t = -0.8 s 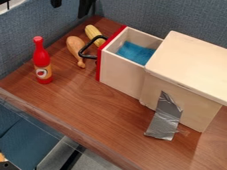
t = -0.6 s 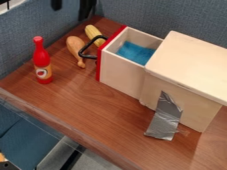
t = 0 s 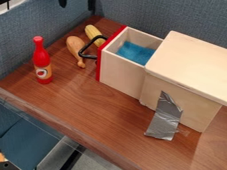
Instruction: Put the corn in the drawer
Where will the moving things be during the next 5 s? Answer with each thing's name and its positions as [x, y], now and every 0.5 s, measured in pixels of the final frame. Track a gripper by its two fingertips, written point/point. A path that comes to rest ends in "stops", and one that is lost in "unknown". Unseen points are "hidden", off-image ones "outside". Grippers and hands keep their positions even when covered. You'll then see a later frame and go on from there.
yellow toy corn: [95, 36] [95, 36] [95, 36] [95, 36] [95, 36] [91, 37] [89, 37] [89, 29] [91, 18] [100, 4] [116, 1]
black robot gripper: [63, 7]/[90, 10] [71, 16]/[96, 16] [82, 20]/[104, 19] [85, 24]/[106, 24] [82, 32]/[102, 32] [82, 35]/[97, 35] [82, 36]/[96, 35] [82, 28]/[96, 27] [84, 18]/[99, 17] outside outside

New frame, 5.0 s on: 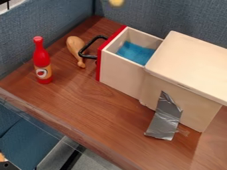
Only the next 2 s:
yellow toy corn: [116, 1] [125, 18] [133, 33] [132, 46] [135, 55]
black robot gripper: outside outside [124, 33]/[142, 32] [126, 37]/[147, 36] [117, 31]/[147, 32]

